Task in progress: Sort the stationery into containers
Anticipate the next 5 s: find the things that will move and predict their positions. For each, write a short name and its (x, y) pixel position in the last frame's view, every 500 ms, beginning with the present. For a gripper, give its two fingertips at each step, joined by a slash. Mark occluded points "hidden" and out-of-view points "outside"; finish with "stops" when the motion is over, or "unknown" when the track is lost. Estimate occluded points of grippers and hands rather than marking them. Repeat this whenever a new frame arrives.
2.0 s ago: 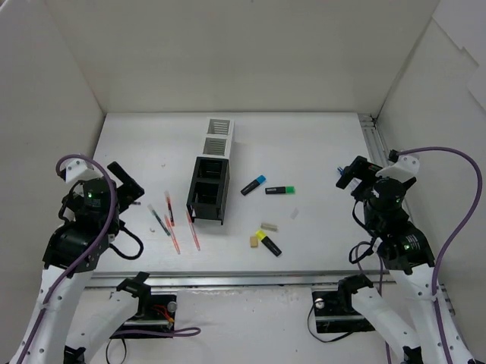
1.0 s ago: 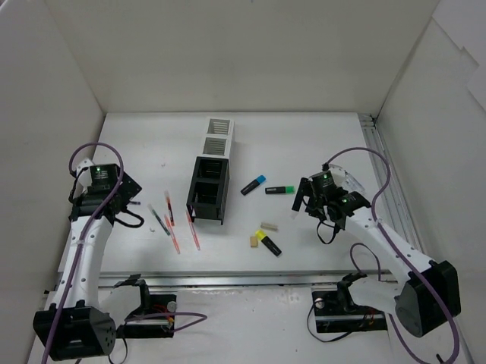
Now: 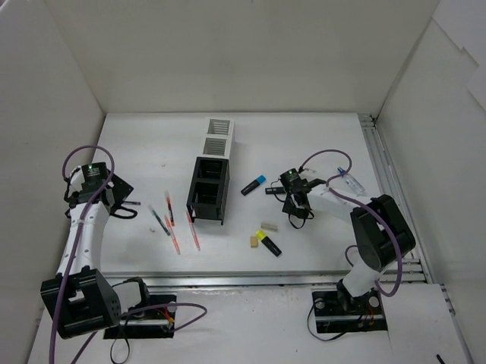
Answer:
purple pen: (125, 202) (125, 202) (125, 202) (125, 202) (125, 202) (125, 202) (125, 202) (125, 202) (126, 202) (132, 199) (152, 186)
clear pen cap: hidden hidden hidden hidden (270, 212) (268, 231) hidden hidden hidden hidden hidden
robot's left gripper: (105, 217)/(125, 194) (109, 218)/(128, 196) (110, 219)/(130, 198) (109, 210)/(131, 190) (111, 209)/(133, 190) (116, 211)/(138, 193) (113, 207)/(134, 187) (118, 205)/(131, 187) (127, 203)/(130, 198) (129, 203)/(130, 202) (138, 186)/(139, 185)
robot's right gripper: (290, 212)/(297, 214) (290, 211)/(296, 213) (291, 212)/(294, 212) (275, 186)/(278, 184) (273, 221)/(273, 217) (270, 228)/(268, 224) (264, 203)/(263, 199) (261, 176)/(261, 173) (269, 168)/(269, 165) (274, 164)/(274, 160) (274, 164)/(275, 160)

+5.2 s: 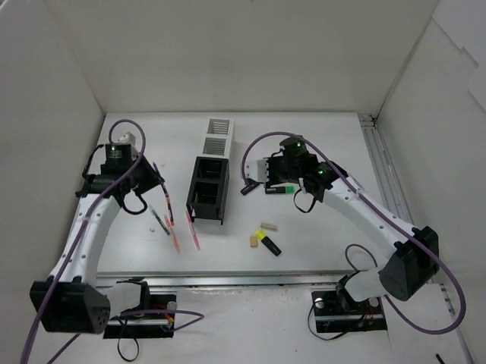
purple pen: (161, 180) (212, 212) (231, 228) (232, 228) (233, 228) (233, 228) (233, 228) (233, 228) (232, 228) (233, 224) (235, 216)
clear pen cap: hidden hidden (249, 189) (249, 200) (248, 202) (247, 204) (247, 205) (246, 207) (243, 211) (243, 208) (245, 201)
robot's left gripper: (160, 182)/(161, 181) (223, 225)/(224, 225) (231, 230)/(232, 230) (233, 230)/(234, 230) (233, 229)/(234, 229) (234, 228)/(235, 228) (233, 230)/(234, 230) (233, 229)/(234, 230) (232, 228)/(233, 229) (233, 227)/(234, 227) (235, 219)/(236, 219)
robot's right gripper: (268, 167)/(268, 164) (256, 173)/(256, 170) (253, 189)/(252, 186) (252, 198)/(251, 195) (251, 200)/(249, 198) (251, 203)/(249, 200) (251, 203)/(249, 200) (249, 205)/(247, 203) (245, 210)/(243, 208) (245, 210)/(243, 208) (246, 205)/(244, 202)

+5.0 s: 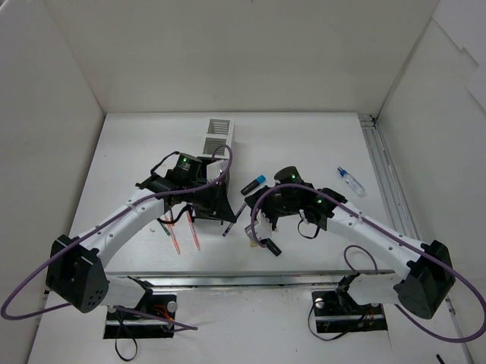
purple pen: (234, 219) (246, 190) (249, 182) (243, 181) (230, 177) (206, 170) (210, 168) (210, 168) (210, 168) (210, 168) (213, 157)
clear pen cap: (245, 204) (253, 170) (256, 161) (251, 161) (238, 157) (211, 152) (219, 149) hidden (216, 154) (214, 156) (213, 157)
robot's left gripper: (235, 219)/(236, 219) (245, 194)/(246, 195) (248, 185)/(249, 185) (243, 190)/(244, 191) (227, 179)/(228, 180) (205, 168)/(206, 168) (209, 170)/(210, 171) (210, 168)/(211, 170) (209, 167)/(210, 169) (209, 170)/(211, 171) (183, 161)/(208, 176)
robot's right gripper: (246, 205)/(244, 202) (234, 226)/(233, 225) (237, 229)/(236, 228) (238, 216)/(237, 215) (242, 205)/(242, 203) (239, 168)/(247, 135) (219, 148)/(234, 133) (213, 144)/(218, 142) (212, 145)/(214, 144) (210, 147)/(212, 146) (215, 128)/(218, 126)

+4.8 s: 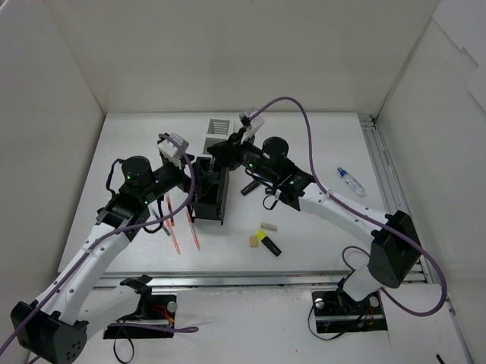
purple pen: (210, 167) (219, 140) (223, 129) (220, 132) (214, 133) stops
clear pen cap: (213, 157) hidden hidden hidden (209, 131) stops
green pen: (159, 220) (159, 220) (159, 220) (159, 220) (159, 220) (159, 220) (159, 221) (159, 222) (158, 216) (165, 161) (190, 119)
orange pen: (172, 234) (172, 234) (172, 234) (172, 234) (172, 234) (172, 234) (176, 232) (182, 229) stops
robot's left gripper: (194, 157)/(216, 173) (153, 178)/(182, 176) (148, 199)/(174, 190) (143, 202)/(168, 190) (137, 211)/(160, 194) (136, 220)/(155, 202) (142, 214)/(154, 201) (149, 210)/(152, 207) (144, 212)/(145, 210) (158, 137)/(160, 136) (187, 75)/(190, 75)
robot's right gripper: (210, 147)/(213, 145) (214, 108)/(218, 106) (220, 106)/(223, 104) (216, 114)/(223, 110) (216, 118)/(238, 107) (248, 138)/(276, 128) (281, 158)/(312, 154) (303, 164)/(336, 164) (315, 167)/(348, 170) (297, 173)/(329, 165) (293, 171)/(324, 160)

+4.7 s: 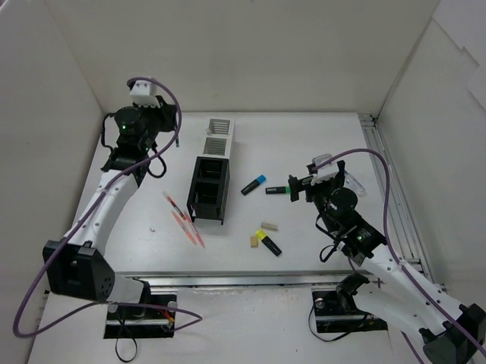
green pen: (176, 129) (203, 109) (215, 109) (215, 124) (216, 128) stops
red and black pen: (175, 206) (175, 206) (175, 206) (175, 206) (175, 206) (175, 206) (175, 206) (175, 206) (175, 204) (165, 183) (174, 134)
orange pen: (183, 227) (183, 227) (183, 227) (183, 227) (183, 227) (183, 227) (183, 227) (183, 228) (175, 230) (161, 231) (150, 232)
pink-orange pen: (194, 230) (194, 230) (194, 230) (194, 230) (194, 230) (194, 230) (194, 230) (194, 230) (185, 231) (181, 230) (181, 230)
robot's left gripper: (173, 106)/(175, 107) (205, 72)/(207, 72) (219, 99)/(221, 99) (201, 113)/(226, 113) (142, 155)/(168, 140) (144, 222)/(165, 202) (156, 208)/(172, 192) (163, 203)/(170, 195) (165, 199)/(166, 198) (150, 175)/(151, 174) (164, 112)/(166, 112)
robot's right gripper: (291, 175)/(321, 164) (295, 171)/(327, 160) (302, 169)/(334, 160) (305, 168)/(338, 160) (311, 175)/(344, 174) (323, 180)/(356, 185) (327, 183)/(360, 189) (330, 183)/(363, 190) (336, 183)/(369, 191) (338, 182)/(371, 191) (333, 183)/(367, 190)

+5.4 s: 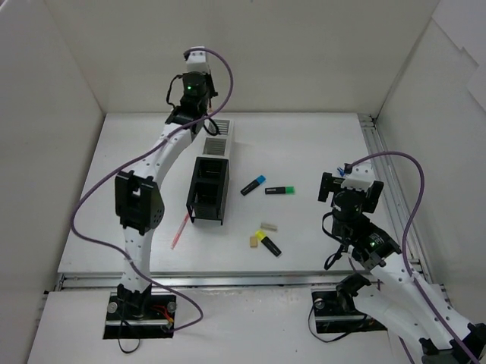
red and black pen: (210, 102) (220, 113) (223, 124) (224, 127) (224, 127) (224, 127) (224, 127) (224, 127) (224, 127) (224, 127) hidden
orange pen: hidden hidden (137, 234) (137, 234) (137, 234) (138, 233) (149, 190) (160, 147) (189, 123) (223, 121) hidden
robot's left gripper: (207, 79)/(209, 78) (218, 106)/(221, 106) (193, 106)/(221, 105) (106, 201)/(131, 181) (128, 218)/(146, 208) (134, 223)/(140, 219) (140, 214)/(142, 213) (147, 139)/(149, 139) (200, 83)/(202, 83) (229, 101)/(231, 101) (208, 107)/(232, 110)
robot's right gripper: (332, 181)/(365, 187) (332, 181)/(365, 186) (334, 180)/(368, 186) (326, 181)/(359, 186) (319, 183)/(352, 186) (316, 184)/(348, 186) (320, 182)/(352, 185) (322, 182)/(355, 186) (326, 183)/(359, 186) stops

